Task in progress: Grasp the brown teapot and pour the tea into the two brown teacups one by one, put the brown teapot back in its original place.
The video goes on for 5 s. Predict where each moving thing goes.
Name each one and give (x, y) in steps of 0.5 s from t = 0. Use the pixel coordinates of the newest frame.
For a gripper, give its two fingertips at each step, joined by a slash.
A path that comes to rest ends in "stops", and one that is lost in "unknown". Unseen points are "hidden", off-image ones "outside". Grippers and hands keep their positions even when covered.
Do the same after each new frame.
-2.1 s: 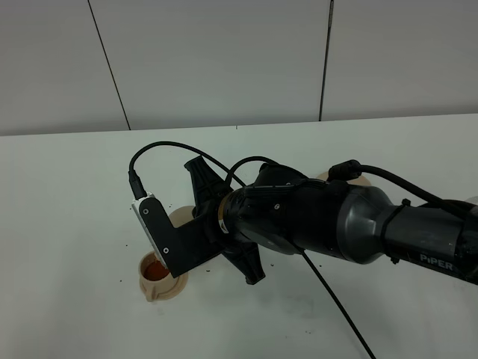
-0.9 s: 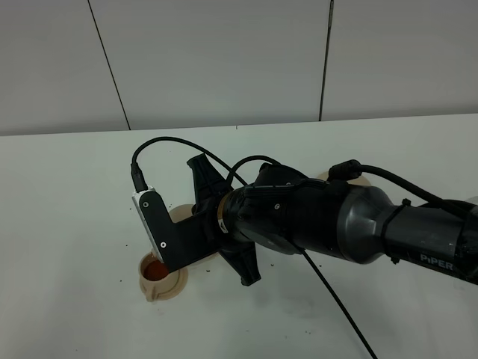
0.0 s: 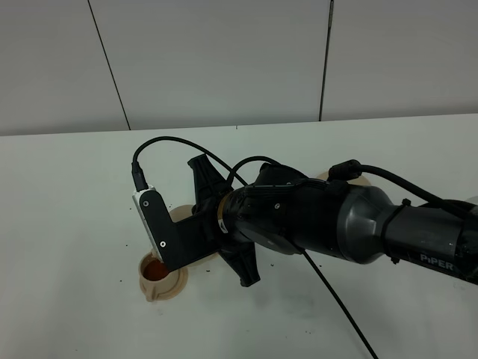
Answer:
brown teapot: (187, 236) (184, 232) (182, 232) (180, 236) (177, 242) (170, 250) (154, 245) (166, 228) (178, 211) (195, 192) (212, 199)
black robot gripper: (208, 226)/(205, 217) (206, 223)/(203, 214) (203, 223)/(201, 214) (201, 228)/(199, 219) (198, 233)/(196, 223) (191, 239)/(190, 226) (178, 234)/(177, 221) (189, 218)/(189, 206) (201, 202)/(201, 191) (216, 183)/(217, 173) (231, 189)/(232, 180)

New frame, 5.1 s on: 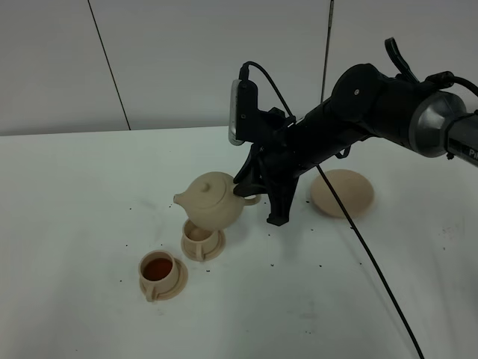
brown teapot: (215, 200) (229, 206) (242, 204) (241, 205) (237, 206) (238, 205) (236, 204) (235, 203) (234, 202) (233, 201) (228, 203)
black robot gripper: (234, 191)/(235, 181) (246, 195)/(246, 185) (258, 194)/(257, 184) (256, 195)/(255, 185) (252, 196)/(250, 186) (252, 194)/(249, 185) (250, 194)/(247, 184) (248, 193)/(245, 184) (248, 192)/(245, 183) (247, 192)/(244, 183) (243, 193)/(240, 184)

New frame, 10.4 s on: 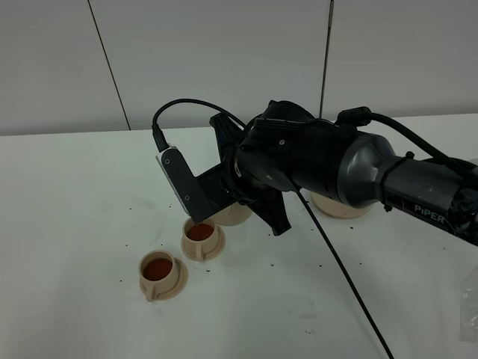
brown teapot: (226, 197) (226, 197) (226, 197) (226, 197) (226, 197) (226, 197) (225, 198) (222, 199) (220, 199) (221, 194) (214, 194)
black robot gripper: (241, 190)/(237, 181) (241, 190)/(237, 181) (241, 190)/(237, 181) (241, 190)/(237, 181) (241, 190)/(237, 181) (241, 190)/(237, 181) (240, 191)/(236, 182) (238, 193)/(234, 183) (236, 192)/(234, 182) (238, 186)/(236, 175) (232, 184)/(230, 173)

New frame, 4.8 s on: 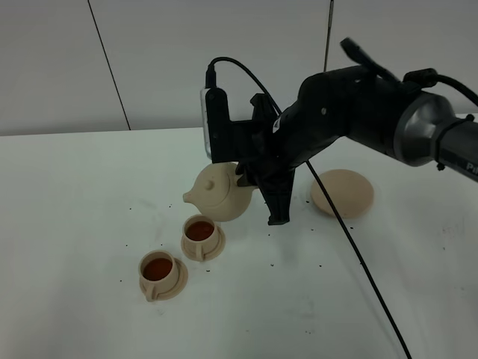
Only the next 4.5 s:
brown teapot: (222, 192) (208, 194) (206, 194) (225, 181) (270, 162) (305, 147) (323, 149) (336, 155) (342, 162) (344, 164)
black robot gripper: (238, 182)/(237, 171) (227, 184)/(227, 174) (228, 182)/(228, 173) (245, 171)/(246, 161) (290, 154)/(291, 145) (326, 141)/(328, 132) (343, 144)/(346, 135) (356, 152)/(360, 143) (361, 160)/(365, 152) (363, 163)/(367, 155)

